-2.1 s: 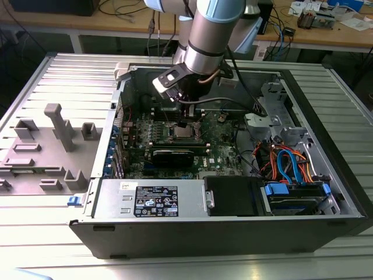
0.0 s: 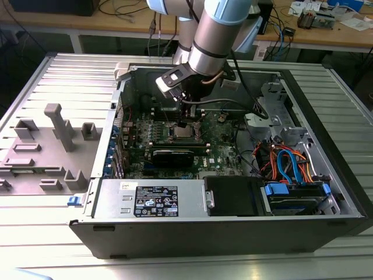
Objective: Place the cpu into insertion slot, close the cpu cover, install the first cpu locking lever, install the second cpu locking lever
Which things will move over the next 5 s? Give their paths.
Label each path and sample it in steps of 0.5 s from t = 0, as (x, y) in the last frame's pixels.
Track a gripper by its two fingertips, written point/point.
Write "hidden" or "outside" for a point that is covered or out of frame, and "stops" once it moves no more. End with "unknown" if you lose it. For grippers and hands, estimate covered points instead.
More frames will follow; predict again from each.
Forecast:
gripper: (181, 126)/(181, 126) (182, 126)/(182, 126) (184, 125)/(184, 125) (186, 124)/(186, 124) (191, 125)/(191, 124) (192, 124)/(192, 124) (192, 122)/(192, 122) (194, 122)/(194, 122) (195, 121)/(195, 121) (195, 119)/(195, 119) (195, 117)/(195, 117)

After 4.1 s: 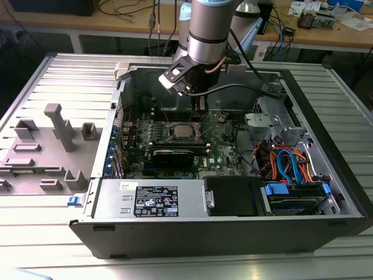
gripper: (195, 121)/(195, 121) (195, 118)/(195, 118) (195, 117)/(195, 117) (195, 117)/(195, 116) (195, 116)/(195, 116) (198, 116)/(198, 116) (203, 116)/(203, 116) (207, 116)/(207, 116) (210, 116)/(210, 116) (213, 116)/(213, 116) (216, 116)/(216, 116)

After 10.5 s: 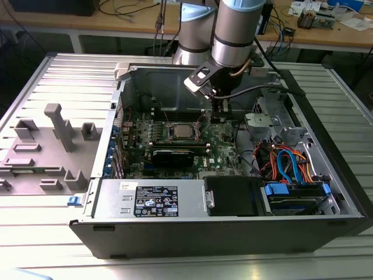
metal CPU locking lever: (200, 117) (198, 116) (193, 119) (185, 124) stops
gripper: (215, 122)/(215, 122) (208, 122)/(208, 122) (204, 122)/(204, 122) (201, 122)/(201, 122) (201, 122)/(201, 122) (199, 122)/(199, 122) (199, 122)/(199, 122) (195, 123)/(195, 123) (189, 124)/(189, 123) stops

